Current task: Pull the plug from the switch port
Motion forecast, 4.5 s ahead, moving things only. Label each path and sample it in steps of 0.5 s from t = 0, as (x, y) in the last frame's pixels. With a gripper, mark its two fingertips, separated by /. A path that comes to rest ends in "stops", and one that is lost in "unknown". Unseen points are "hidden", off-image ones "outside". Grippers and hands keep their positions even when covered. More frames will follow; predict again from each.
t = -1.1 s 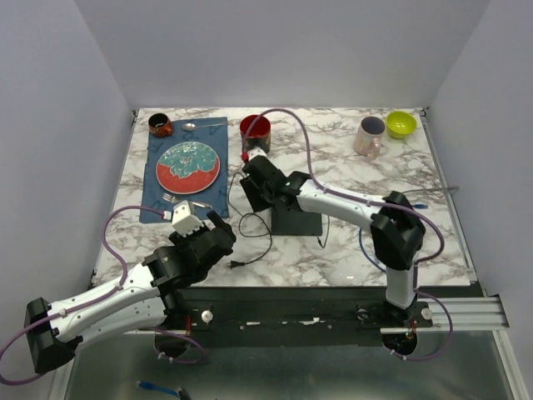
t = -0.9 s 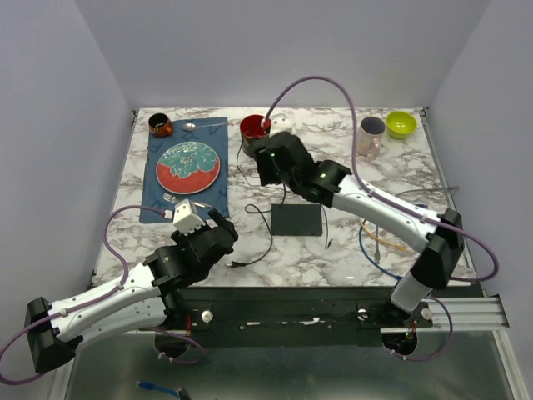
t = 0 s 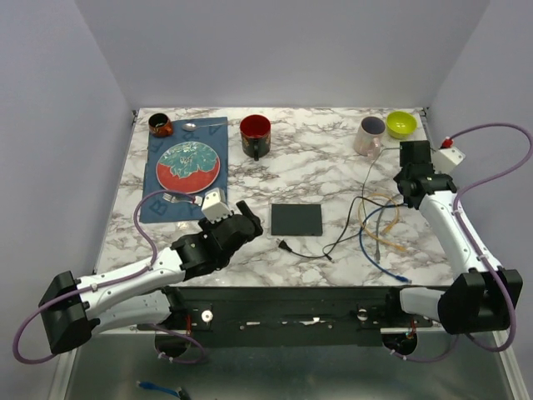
thin black power cord with plug: (344, 229) (350, 225) (347, 227) (342, 233) (345, 232) (351, 229) (356, 225) (365, 221) (362, 226) (360, 230)
robot's left gripper: (233, 229)/(257, 219) (241, 230)/(265, 221) (243, 234)/(267, 225) (244, 237)/(268, 229) (250, 239)/(274, 232) (244, 243)/(267, 234) stops
robot's right gripper: (410, 180)/(424, 194) (421, 211)/(433, 225) (422, 192)/(436, 214) (362, 183)/(365, 185) (333, 227)/(333, 227) (297, 244)/(310, 240) (296, 244)/(296, 244) (342, 207)/(342, 207) (393, 199)/(413, 216) (346, 173)/(369, 185)

